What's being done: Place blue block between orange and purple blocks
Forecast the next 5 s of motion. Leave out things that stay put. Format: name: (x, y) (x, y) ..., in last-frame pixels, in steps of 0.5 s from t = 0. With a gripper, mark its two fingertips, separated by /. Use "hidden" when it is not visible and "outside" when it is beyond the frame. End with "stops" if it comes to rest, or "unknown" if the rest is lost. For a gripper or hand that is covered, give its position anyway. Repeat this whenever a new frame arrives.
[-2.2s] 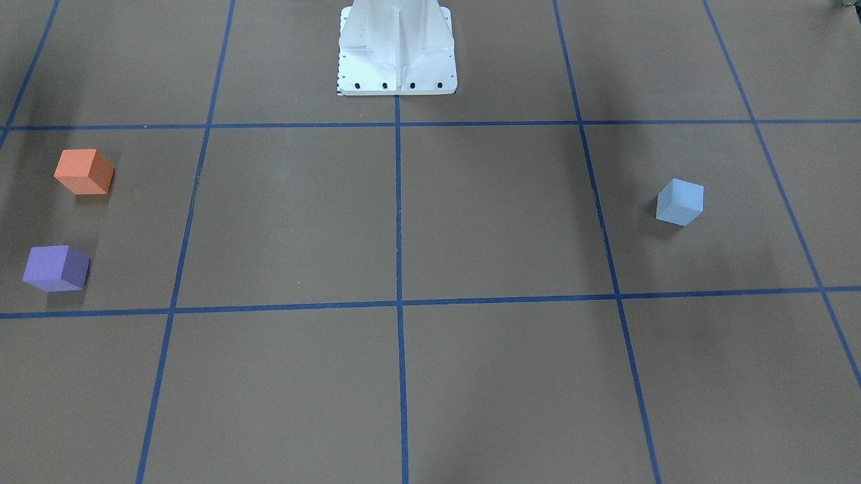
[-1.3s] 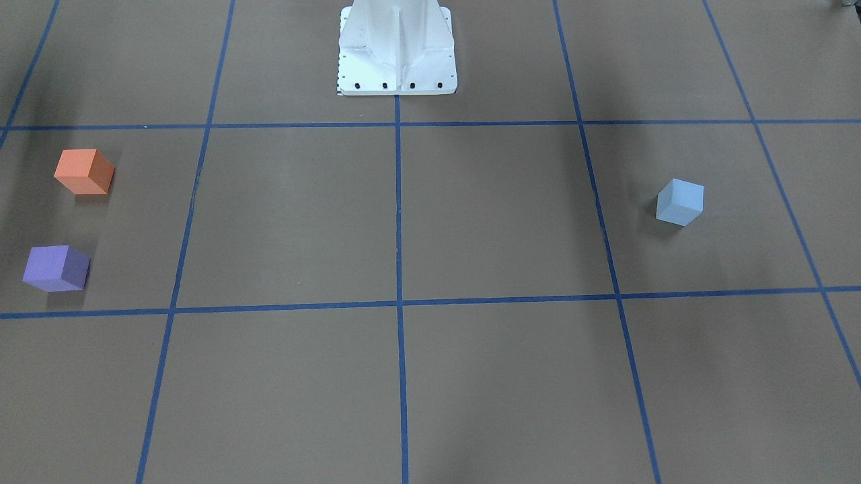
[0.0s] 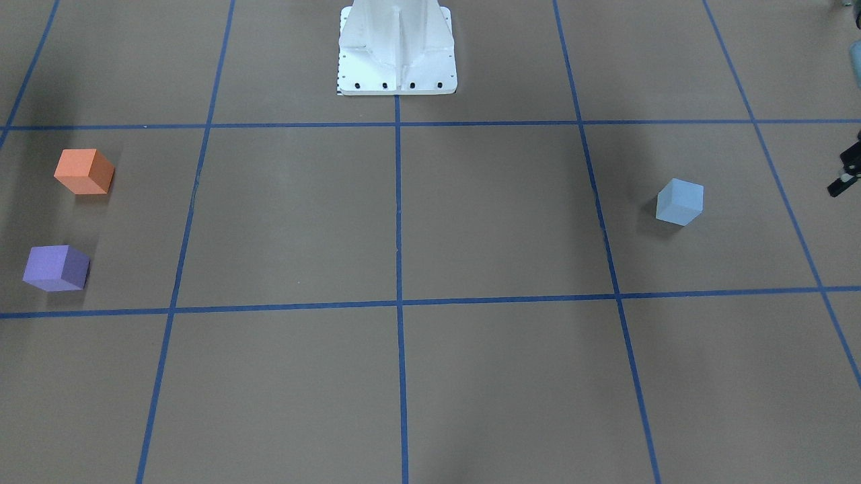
light blue block: (679, 202) (679, 202) (679, 202) (675, 202) (667, 202) (660, 203) (569, 214) (474, 225) (404, 232) stops
robot's left gripper: outside/(832, 195) (764, 227)/(719, 208) (713, 221)/(670, 205) (709, 204)/(666, 188) (696, 204)/(656, 191) (672, 204)/(646, 195) (582, 210)/(556, 204) (450, 223)/(423, 220) (415, 224)/(386, 222) (418, 220)/(372, 216) (450, 239)/(396, 229)

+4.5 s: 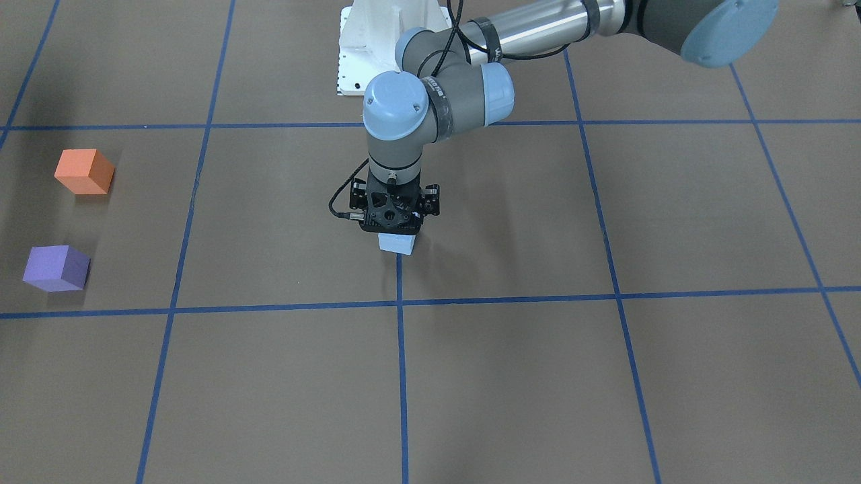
light blue block: (398, 230) (398, 230) (398, 230) (398, 230) (398, 230) (398, 230) (398, 230) (398, 230) (384, 229) (337, 224) (223, 214)
robot's left gripper: (418, 221)/(371, 216) (460, 244)/(406, 233) (639, 310)/(578, 286) (859, 312)/(794, 281) outside outside stops
robot's right gripper: outside outside (100, 217)/(46, 227) (304, 209)/(249, 209) (386, 193)/(333, 191) (409, 207)/(359, 203) (425, 231)/(377, 227) (424, 235)/(377, 230) (414, 235)/(384, 232) (348, 224)/(316, 222) (228, 215)/(192, 216)

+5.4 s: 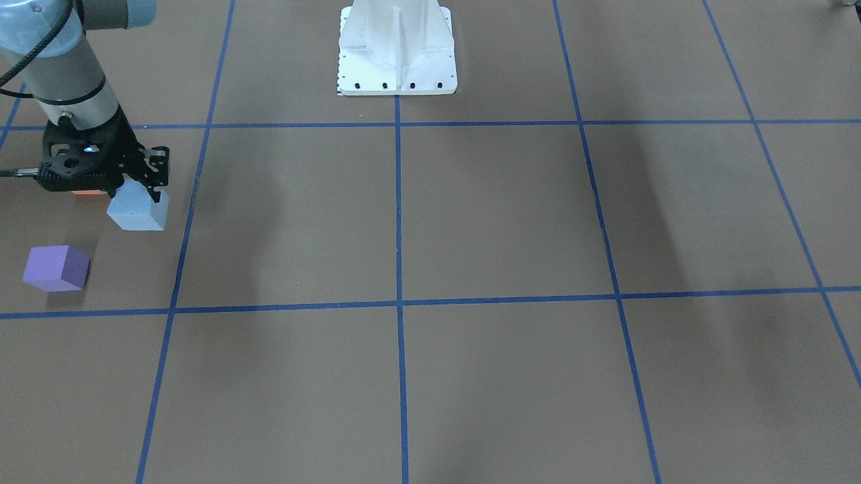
light blue block: (137, 206) (93, 207) (74, 208) (68, 210) (62, 211) (68, 214) (71, 215) stops
robot's right gripper: (159, 203)/(125, 204) (100, 202)/(66, 205) (70, 196)/(39, 198) (71, 202)/(41, 204) (76, 209)/(46, 210) (83, 211)/(53, 213) (83, 212)/(53, 214) (95, 212)/(41, 216) (32, 211)/outside outside outside

